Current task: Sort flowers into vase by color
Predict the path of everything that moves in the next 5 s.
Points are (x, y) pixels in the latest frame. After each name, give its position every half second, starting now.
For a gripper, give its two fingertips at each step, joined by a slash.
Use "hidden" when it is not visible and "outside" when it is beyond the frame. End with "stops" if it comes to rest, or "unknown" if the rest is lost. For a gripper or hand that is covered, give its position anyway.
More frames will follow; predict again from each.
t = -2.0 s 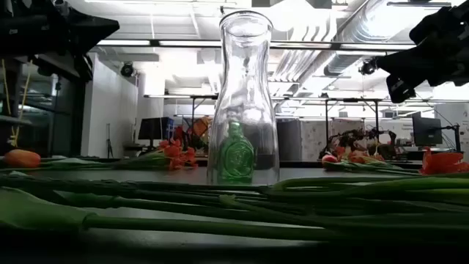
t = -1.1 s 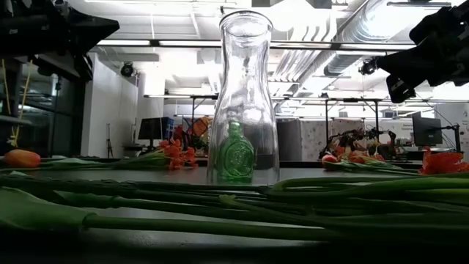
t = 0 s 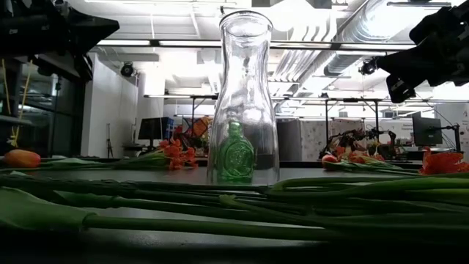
left gripper: (119, 26)/(117, 22) (119, 26)/(117, 22) (119, 26)/(117, 22) (119, 26)/(117, 22) (119, 26)/(117, 22) (119, 25)/(117, 21) (117, 18)/(115, 14) (127, 53)/(129, 45) (119, 126)/(132, 123) (114, 154)/(125, 159) (115, 161)/(122, 166)

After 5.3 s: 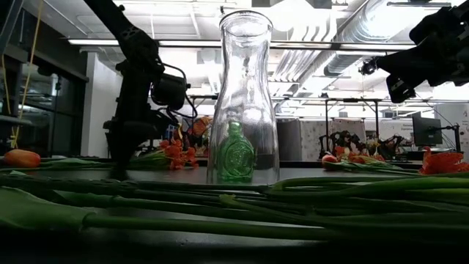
red flower bunch: (157, 157) (184, 105) (210, 52) (230, 13) (224, 21) (220, 35) (219, 45) (220, 57) (221, 75) (213, 67) (212, 68)
left gripper: (116, 164)/(121, 168) (158, 108)/(160, 110) (200, 53)/(200, 52) (234, 15)/(232, 11) (227, 29)/(226, 24) (227, 51)/(226, 46) (225, 63)/(223, 59) (220, 75)/(221, 70) (204, 76)/(212, 63) (174, 47)/(179, 27) (174, 25)/(179, 3)
right gripper: (376, 64)/(377, 59) (376, 64)/(377, 59) (376, 64)/(377, 59) (376, 64)/(377, 59) (376, 64)/(377, 59) (376, 64)/(377, 59) (376, 64)/(377, 59) (376, 64)/(377, 59) (376, 64)/(377, 59) (378, 54)/(380, 50) (378, 18)/(379, 15)

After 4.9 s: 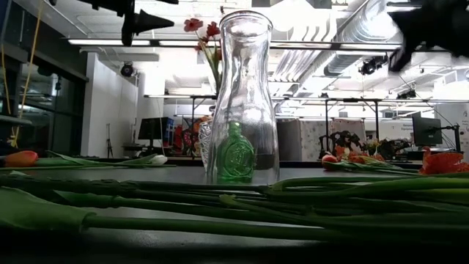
red-orange flower bunch: (361, 161) (361, 161) (361, 161) (361, 161) (360, 154) (355, 120) (351, 87) (306, 54) (251, 21) (214, 25) (210, 37)
left gripper: (174, 25)/(179, 3) (173, 25)/(179, 4) (174, 15)/(175, 7) (173, 7)/(170, 5) (169, 1)/(166, 0) (166, 1)/(163, 0) (163, 0)/(160, 0) (161, 0)/(158, 0) (158, 0)/(156, 0) (150, 0)/(147, 0) (142, 0)/(139, 0)
right gripper: (388, 15)/(389, 12) (338, 31)/(340, 28) (359, 108)/(369, 109) (371, 159)/(388, 160) (367, 161)/(389, 159) (361, 127)/(374, 126) (354, 93)/(360, 92) (307, 56)/(310, 55) (249, 18)/(251, 16) (210, 23)/(213, 19) (208, 36)/(210, 31)

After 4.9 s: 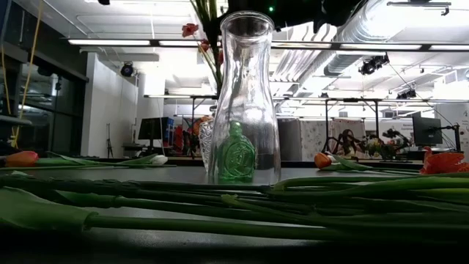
red-orange flower bunch: (210, 35) (209, 44) (210, 50) (211, 59) stops
left gripper: (142, 0)/(139, 0) (141, 0)/(138, 0) (141, 0)/(138, 0) (141, 0)/(138, 0) (141, 0)/(138, 0) (142, 0)/(139, 0) outside outside (95, 80)/(155, 104) (118, 183)/(169, 181) (167, 199)/(190, 191)
right gripper: (208, 34)/(210, 29) (206, 43)/(207, 38) (204, 51)/(205, 46) (229, 42)/(231, 30) (281, 21)/(274, 9) (317, 7)/(306, 0) outside outside outside outside outside

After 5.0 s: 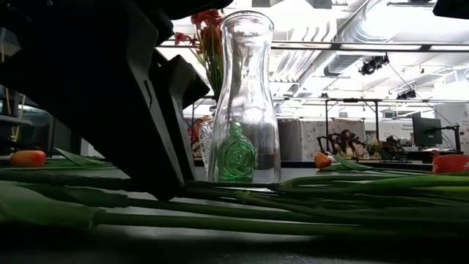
red flower bunch: (337, 190) (343, 175) (337, 167) hidden hidden hidden hidden hidden hidden hidden (287, 33)
left gripper: (167, 199)/(190, 191) (182, 177)/(199, 172) (185, 172)/(201, 165) outside outside outside outside outside outside outside (121, 10)/(110, 0)

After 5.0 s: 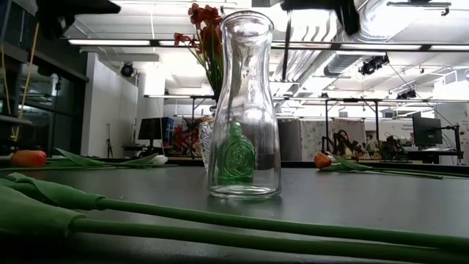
red flower bunch: (208, 70) (208, 70) (206, 71) (202, 75) (210, 74) (211, 73) (212, 73) (213, 74) (216, 75) stops
red flower bunch: (287, 33) (259, 44) (247, 52) (244, 53) (239, 53) (240, 55) (240, 57) (240, 57) stops
left gripper: (121, 10)/(110, 0) (172, 0)/(165, 0) (191, 11)/(188, 8) (186, 4)/(184, 1) (183, 0)/(181, 0) stops
right gripper: (281, 8)/(284, 4) (256, 26)/(259, 22) (241, 53)/(243, 48) (231, 66)/(233, 61) (230, 71)/(233, 66) (237, 72)/(238, 65) (245, 73)/(243, 60) (244, 71)/(242, 58) (239, 76)/(237, 64) (234, 79)/(233, 69) (233, 78)/(232, 67)

